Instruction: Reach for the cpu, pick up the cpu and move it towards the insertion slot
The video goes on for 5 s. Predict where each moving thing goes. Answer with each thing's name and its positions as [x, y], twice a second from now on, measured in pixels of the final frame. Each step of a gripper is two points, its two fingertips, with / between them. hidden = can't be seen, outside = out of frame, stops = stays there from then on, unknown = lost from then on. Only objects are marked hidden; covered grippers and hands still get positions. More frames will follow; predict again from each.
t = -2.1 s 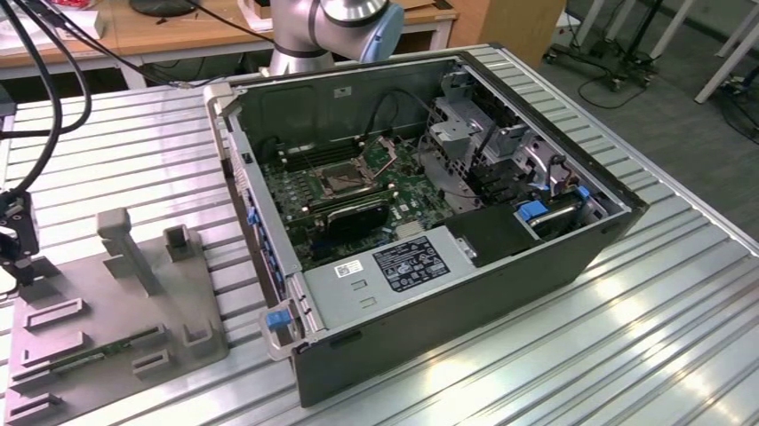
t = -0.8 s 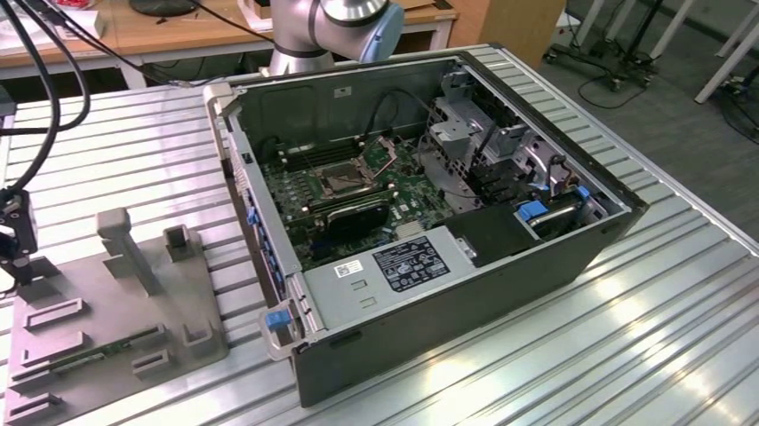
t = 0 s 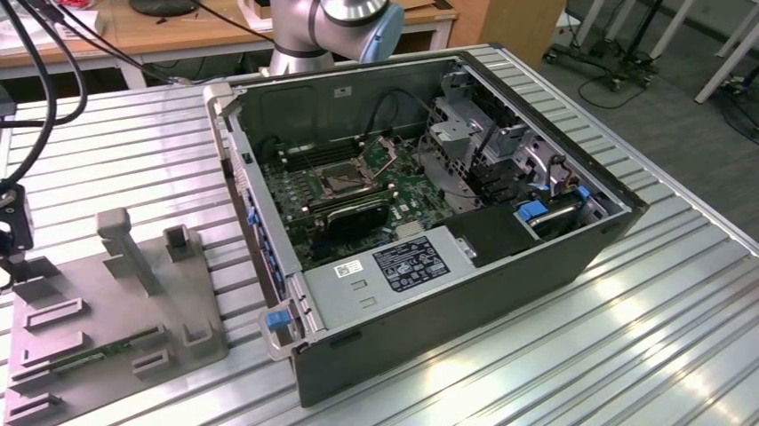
small square CPU chip: [19, 278] [18, 277] [17, 276] [15, 275] [14, 275] [13, 273] [10, 270] [8, 268] [6, 266] stops
gripper: [24, 274]/outside [22, 272]/outside [20, 271]/outside [19, 270]/outside [19, 269]/outside [17, 267]/outside [14, 265]/outside [13, 263]/outside [10, 261]/outside [7, 259]/outside [5, 256]/outside

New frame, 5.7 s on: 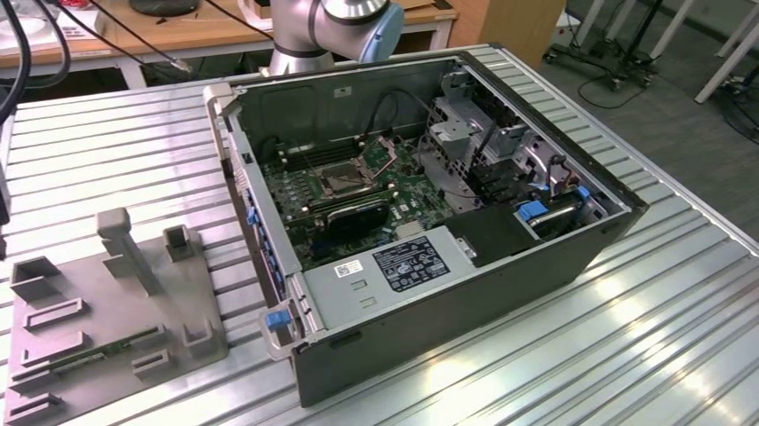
gripper: [1, 253]/outside outside outside outside outside outside outside outside outside stops

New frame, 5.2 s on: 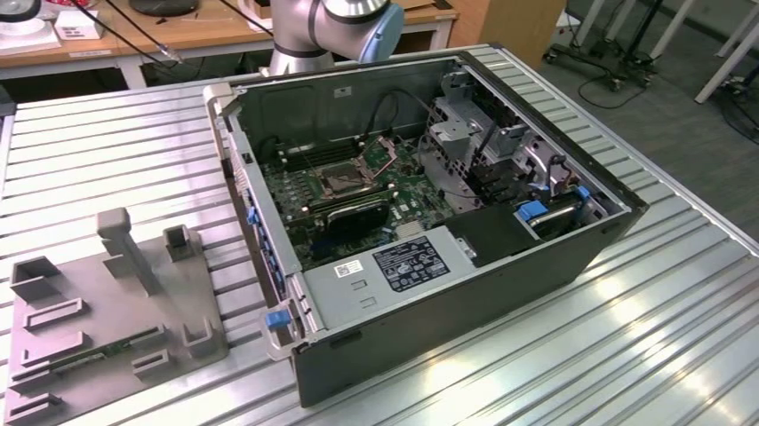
gripper: outside outside outside outside outside outside outside outside outside [1, 210]/outside [5, 209]/outside

